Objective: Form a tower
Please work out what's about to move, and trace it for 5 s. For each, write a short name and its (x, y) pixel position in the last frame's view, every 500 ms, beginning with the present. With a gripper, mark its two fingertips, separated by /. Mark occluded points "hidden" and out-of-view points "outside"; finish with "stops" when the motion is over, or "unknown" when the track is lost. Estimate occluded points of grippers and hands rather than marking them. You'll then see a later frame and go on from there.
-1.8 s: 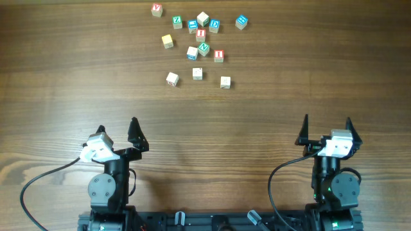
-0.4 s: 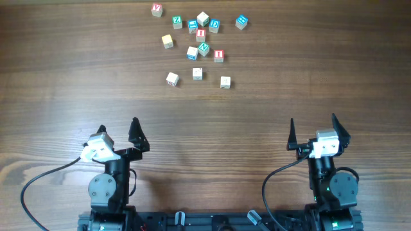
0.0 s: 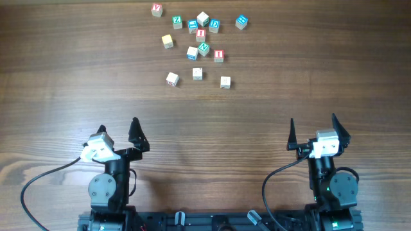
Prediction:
robot's left gripper: (104, 126)/(134, 119) (104, 126)/(134, 119) (99, 124)/(130, 116) (35, 98)/(87, 102) outside (128, 36)/(158, 29) (149, 64)/(149, 64) (157, 77)/(178, 75) (169, 78)/(180, 78) (169, 78)/(178, 78) (158, 68)/(163, 68)

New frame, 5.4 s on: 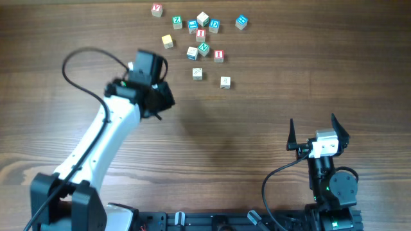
white picture block: (197, 74) (197, 74) (197, 74) (197, 74) (197, 74) hidden hidden hidden (194, 99) (195, 102) (195, 103)
robot's left gripper: (159, 101)/(165, 99) (173, 115)/(185, 110) (173, 112)/(185, 107) (175, 107)/(183, 104) (165, 72)/(174, 69) (189, 62)/(194, 62) (192, 71)/(206, 71) (193, 73)/(199, 73) (193, 91)/(200, 91) (190, 95)/(202, 96) (190, 97)/(201, 97)

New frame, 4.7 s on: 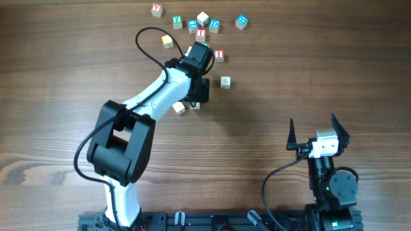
robot's left gripper: (190, 95)/(202, 96) (191, 97)/(199, 97) (189, 96)/(197, 96) (188, 97)/(196, 97) (185, 96)/(195, 96) (186, 96)/(194, 96) (187, 96)/(195, 97) (187, 97)/(196, 97) (187, 96)/(199, 97) (182, 83)/(194, 82) (164, 93)/(164, 92)

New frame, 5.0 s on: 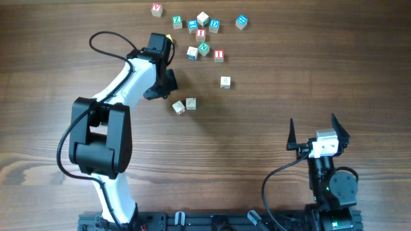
robot's left gripper: (164, 93)/(164, 92) (165, 100)/(166, 100) (170, 99)/(170, 99) (170, 100)/(170, 100) (170, 101)/(170, 101) (172, 102)/(172, 102) (171, 103)/(171, 103) (172, 104)/(172, 104) (173, 103)/(173, 103) (164, 94)/(180, 89) (113, 95)/(138, 80)

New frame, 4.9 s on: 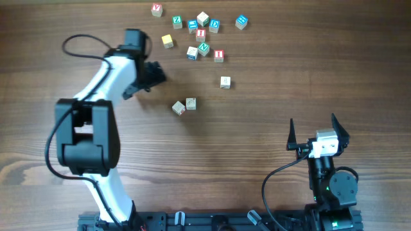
robot's left gripper: (131, 92)/(157, 80) (79, 109)/(100, 89) stops
robot's right gripper: (292, 119)/(330, 114) (292, 119)/(330, 114) (292, 119)/(330, 114) (293, 122)/(327, 111) (264, 137)/(293, 115) (261, 138)/(288, 120) (285, 117)/(302, 121) (270, 101)/(294, 107) (256, 60)/(257, 60) (167, 89)/(191, 71) (166, 103)/(179, 90)

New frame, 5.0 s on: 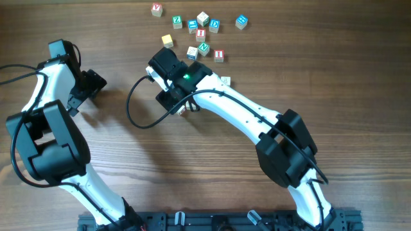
robot's right gripper: (166, 103)/(179, 90) (169, 107)/(179, 95) (170, 110)/(178, 101) (170, 113)/(180, 101) (173, 114)/(180, 106) (185, 93)/(192, 90) (193, 96)/(200, 94) (190, 99)/(197, 97) stops

